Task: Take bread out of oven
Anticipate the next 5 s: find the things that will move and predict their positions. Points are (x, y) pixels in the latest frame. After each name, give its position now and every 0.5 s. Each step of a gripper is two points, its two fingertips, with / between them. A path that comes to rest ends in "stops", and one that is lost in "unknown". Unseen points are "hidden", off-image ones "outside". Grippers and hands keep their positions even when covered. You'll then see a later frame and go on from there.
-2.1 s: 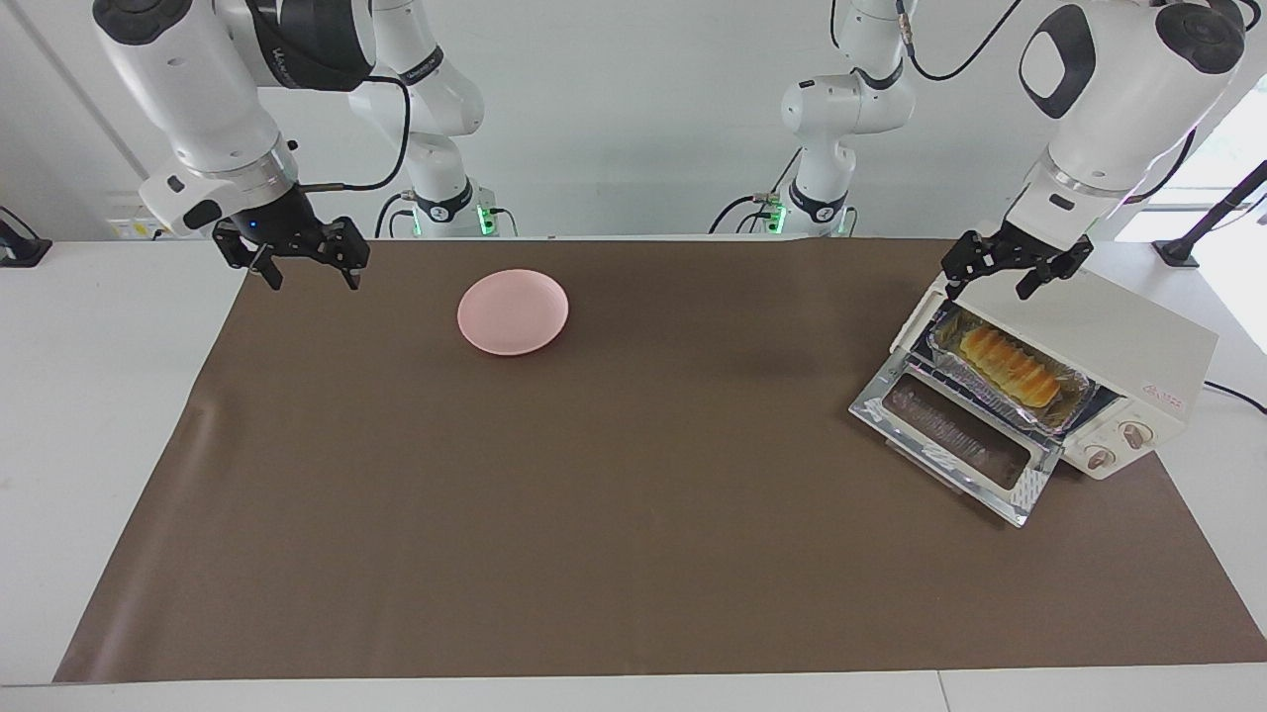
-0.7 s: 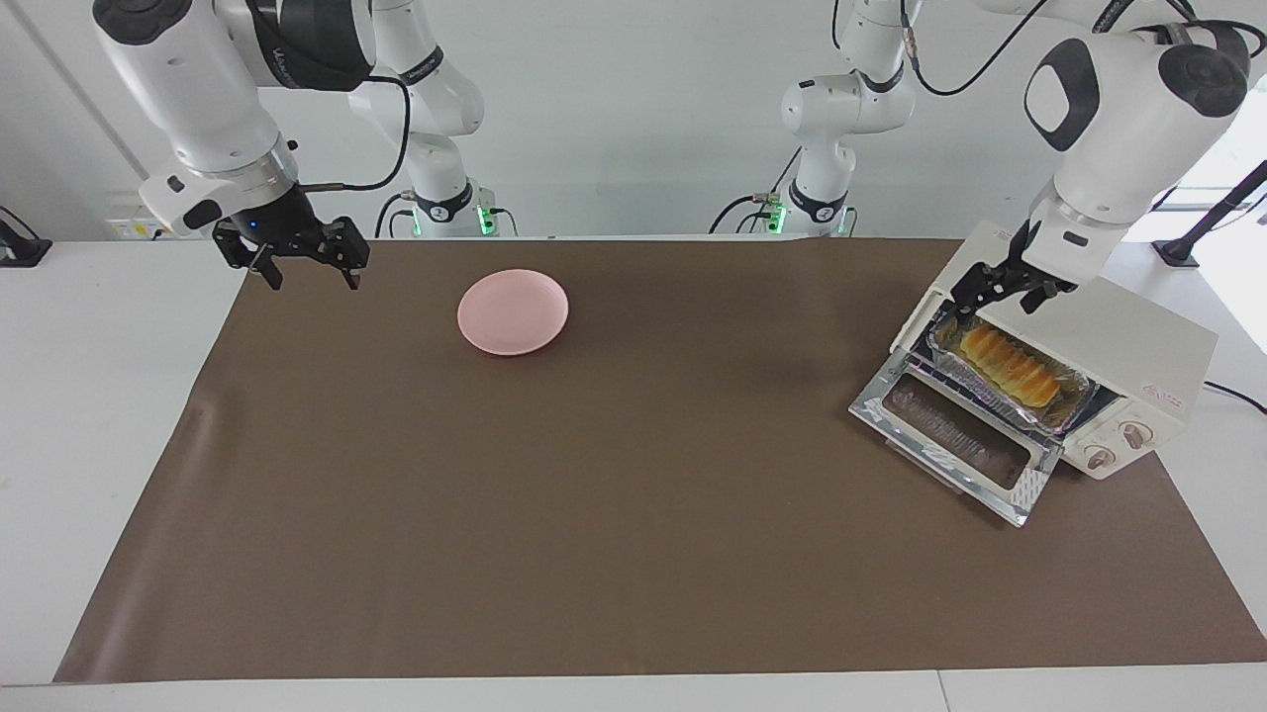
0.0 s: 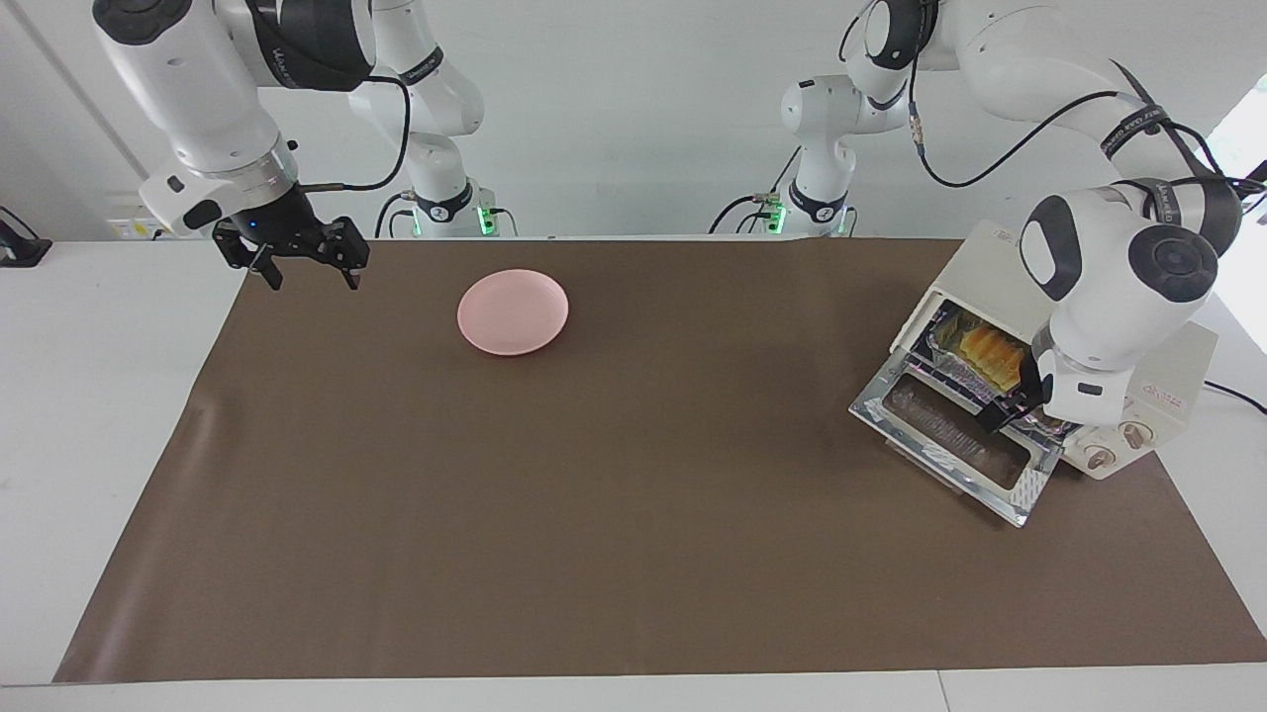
yellow ridged bread loaf: (1010, 366) (1010, 366) (1010, 366) (1007, 377) (944, 396) (826, 415) (705, 403) (659, 398) stops
aluminium foil tray: (1008, 372) (1008, 372) (1008, 372) (1002, 382) (939, 399) (827, 417) (702, 404) (652, 397) stops
robot's left gripper: (994, 428)/(1045, 398) (976, 438)/(1019, 400) (963, 434)/(1005, 397) (967, 429)/(987, 410) (941, 439)/(942, 439) (779, 440)/(780, 439) (646, 420)/(647, 420) (612, 405)/(613, 405) (593, 402)/(624, 404) (658, 407)/(719, 402) (851, 377)/(913, 367)
robot's right gripper: (280, 283)/(352, 283) (280, 283)/(352, 283) (280, 283)/(352, 283) (280, 283)/(352, 283) (280, 283)/(352, 283) (280, 283)/(352, 283) (280, 283)/(352, 283) (280, 283)/(352, 283) (280, 283)/(352, 283) (281, 284)/(353, 283) (329, 309)/(400, 296)

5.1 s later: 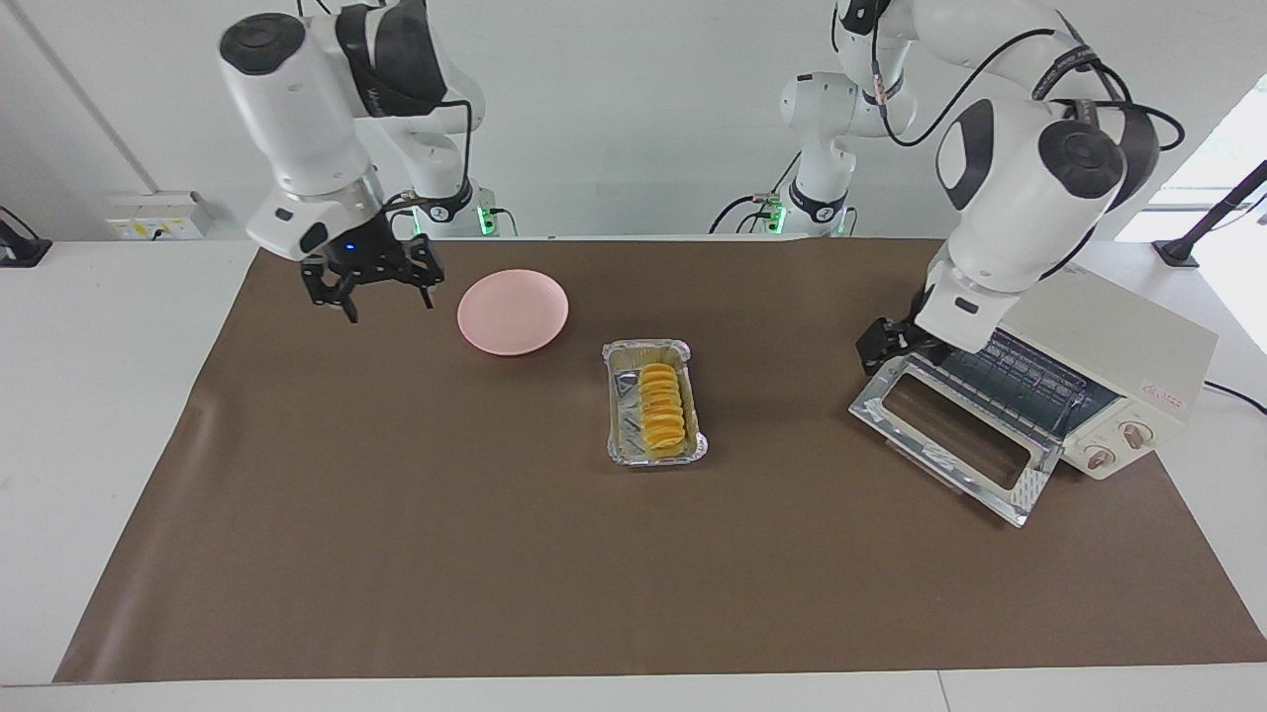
yellow ridged bread loaf: (661, 405) (661, 405) (661, 405) (665, 405) (656, 418) (586, 432) (495, 445) stops
aluminium foil tray: (653, 403) (653, 403) (653, 403) (658, 403) (650, 415) (577, 428) (481, 441) stops
robot's left gripper: (876, 367)/(937, 358) (917, 301)/(977, 295) (907, 291)/(967, 285) (914, 289)/(973, 282) stops
robot's right gripper: (359, 317)/(429, 304) (516, 373)/(575, 367) (580, 398)/(631, 398) (612, 401)/(633, 401) (618, 406)/(619, 406) (493, 439)/(494, 439) (440, 440)/(441, 440) (424, 436)/(448, 433) (431, 424)/(489, 416) (449, 452)/(502, 446) (474, 452)/(521, 447)

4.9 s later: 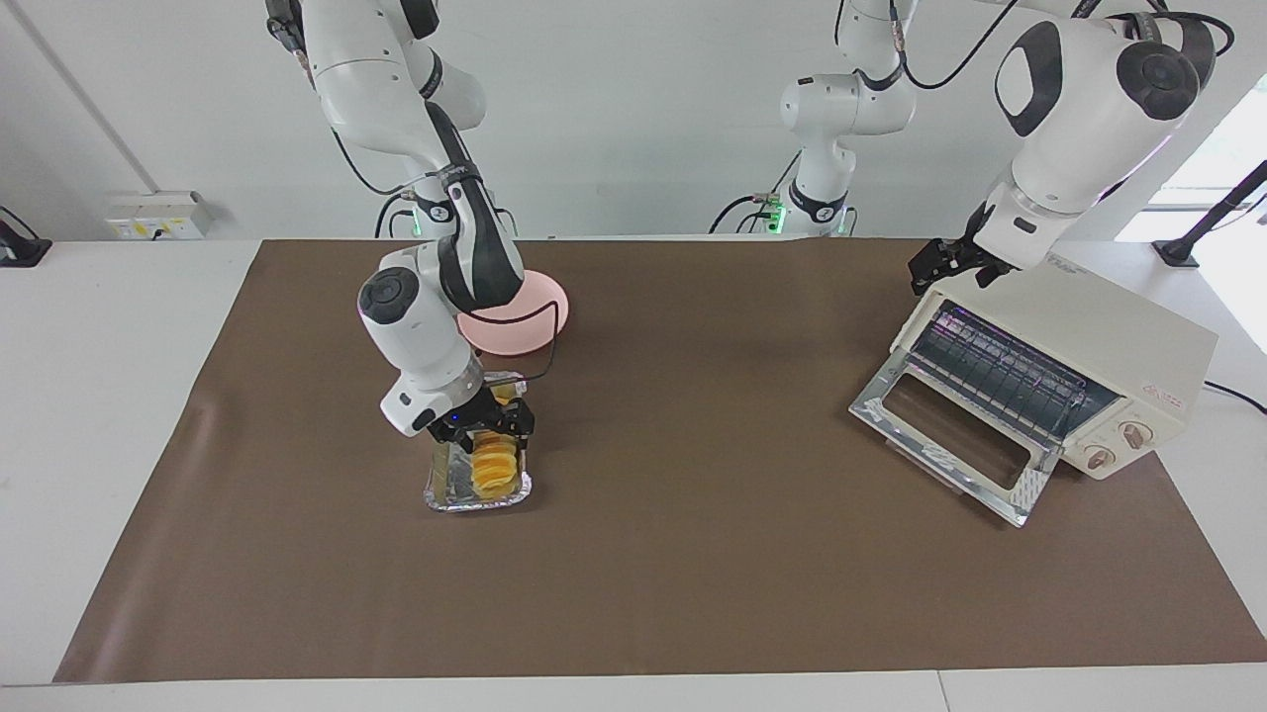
yellow ridged bread loaf: (493, 445) (493, 445) (495, 445) (497, 440) (499, 393) (501, 346) (508, 309) stops
robot's right gripper: (471, 449)/(522, 445) (472, 453)/(516, 450) (465, 451)/(516, 448) (478, 452)/(505, 450) (476, 429)/(485, 428) (469, 324)/(478, 324) (503, 311)/(511, 311) (510, 310)/(518, 309) (499, 312)/(531, 311) (454, 294)/(511, 292) (343, 275)/(413, 271)

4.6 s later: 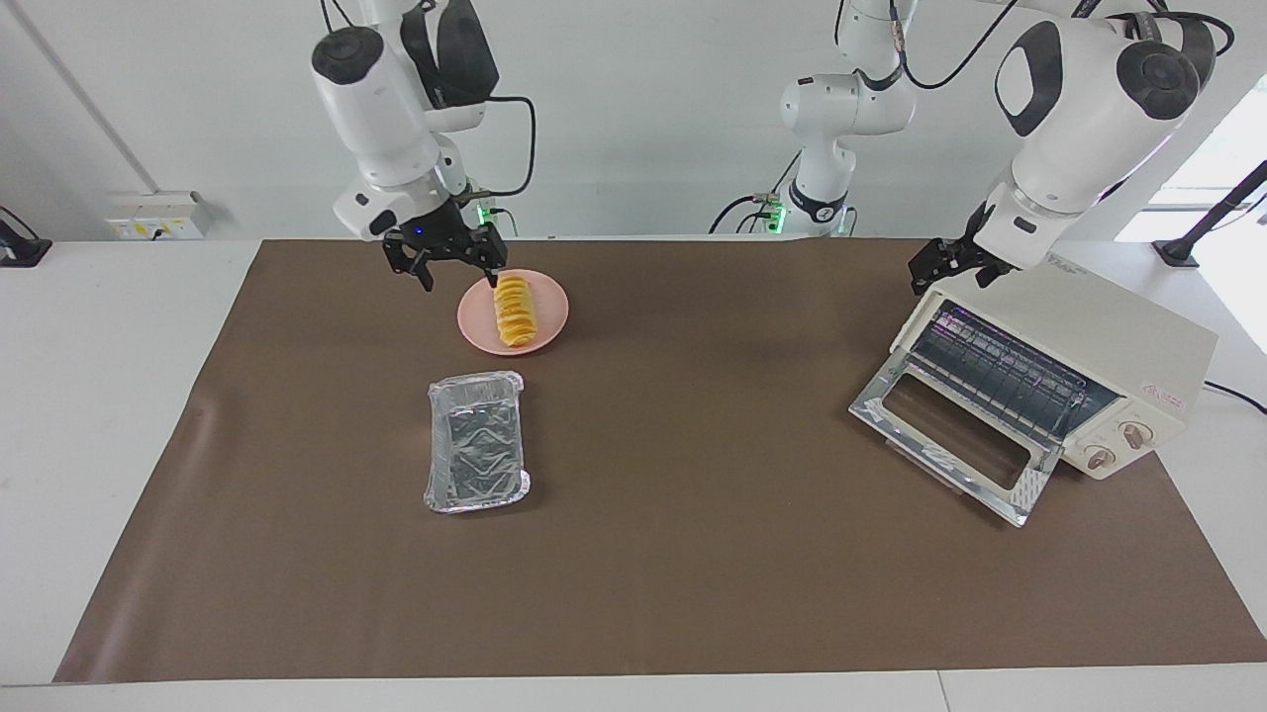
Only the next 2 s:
robot's right gripper: (427, 285)/(488, 282) (328, 276)/(400, 273) (289, 273)/(362, 273) (282, 271)/(355, 272) (281, 270)/(352, 270)

